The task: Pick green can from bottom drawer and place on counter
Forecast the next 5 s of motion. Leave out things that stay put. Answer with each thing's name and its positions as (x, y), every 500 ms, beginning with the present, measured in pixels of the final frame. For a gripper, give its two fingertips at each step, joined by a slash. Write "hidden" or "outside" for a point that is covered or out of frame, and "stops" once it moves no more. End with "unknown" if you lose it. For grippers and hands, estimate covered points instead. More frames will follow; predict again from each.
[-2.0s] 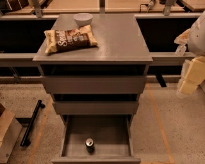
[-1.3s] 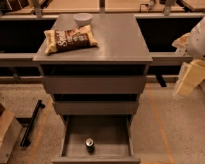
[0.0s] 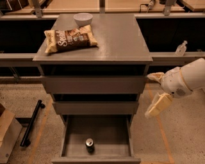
robot gripper: (148, 76)/(147, 116) (139, 85)/(136, 123) (132, 95)/(128, 129) (126, 104)/(122, 135) (122, 111)/(118, 141) (118, 118)/(113, 145) (111, 125)/(106, 149) (110, 125)/(104, 148) (108, 125)/(101, 148) (106, 123)/(99, 146) (105, 124)/(98, 146)

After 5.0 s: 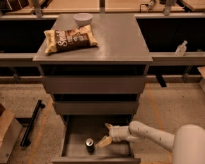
green can: (90, 146) (90, 146) (90, 146) (90, 145) (88, 143) (87, 140) (87, 138) (91, 136) (98, 129) (107, 118) (110, 112)
robot gripper: (105, 124)/(98, 146) (102, 126)/(94, 147) (98, 128)/(90, 149) (95, 131)/(86, 149) (91, 134)/(84, 146) (89, 136)/(84, 144) (89, 134)/(84, 141) (94, 131)/(88, 139) (102, 123)/(97, 131) (112, 111)/(107, 121) (115, 105)/(110, 116)

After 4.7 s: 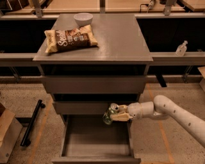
green can: (111, 114) (110, 112) (109, 109) (106, 103) (103, 99) (103, 94) (104, 80) (103, 63) (104, 54) (105, 46) (106, 38)
robot gripper: (116, 108)/(111, 117) (115, 104)/(110, 115) (114, 100)/(109, 114) (112, 92)/(107, 110) (109, 86)/(105, 107) (109, 80)/(104, 102) (109, 66)/(105, 88) (108, 48)/(105, 69) (108, 40)/(104, 58) (109, 34)/(105, 51) (111, 27)/(105, 43)

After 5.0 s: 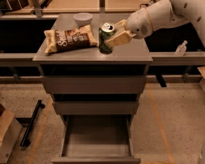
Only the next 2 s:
green can: (106, 38) (110, 35) (113, 32) (114, 37) (114, 42)
robot gripper: (111, 27)/(105, 43) (114, 26)/(107, 38) (117, 25)/(109, 34) (118, 30)/(110, 39) (117, 32)/(107, 44)

